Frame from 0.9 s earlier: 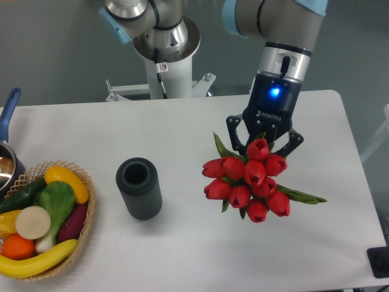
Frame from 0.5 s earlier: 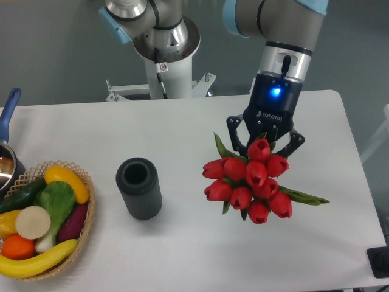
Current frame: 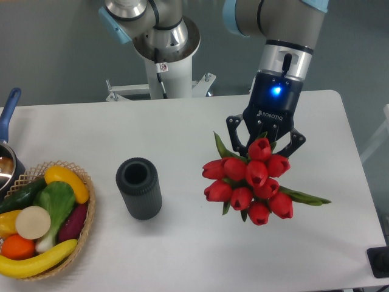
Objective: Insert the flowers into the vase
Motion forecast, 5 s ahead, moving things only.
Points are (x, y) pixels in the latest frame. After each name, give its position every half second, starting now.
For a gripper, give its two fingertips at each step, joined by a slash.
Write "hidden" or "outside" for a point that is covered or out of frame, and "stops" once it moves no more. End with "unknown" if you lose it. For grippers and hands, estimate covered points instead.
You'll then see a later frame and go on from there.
red tulip bouquet: (252, 181) (194, 178) (129, 145) (84, 104) (89, 120) (96, 134) (109, 146) (119, 159) (125, 168) (128, 170) (133, 169)
gripper: (260, 180)/(244, 176) (216, 195)/(201, 187) (147, 176)/(136, 164) (97, 138)/(88, 126) (100, 150)/(92, 138) (106, 160)/(98, 148) (117, 167)/(109, 156) (127, 175)/(119, 164) (133, 184)/(125, 174) (135, 185)/(126, 173) (139, 186)/(127, 169)

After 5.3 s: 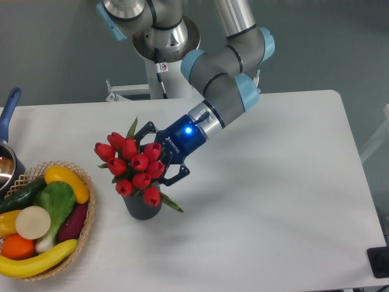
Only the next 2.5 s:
red tulip bouquet: (136, 169) (137, 168) (134, 167) (125, 168) stops
gripper: (143, 188)/(125, 164) (150, 188)/(126, 157) (154, 183)/(129, 155) (158, 177)/(131, 151) (217, 149)/(185, 135) (264, 109)/(228, 101)

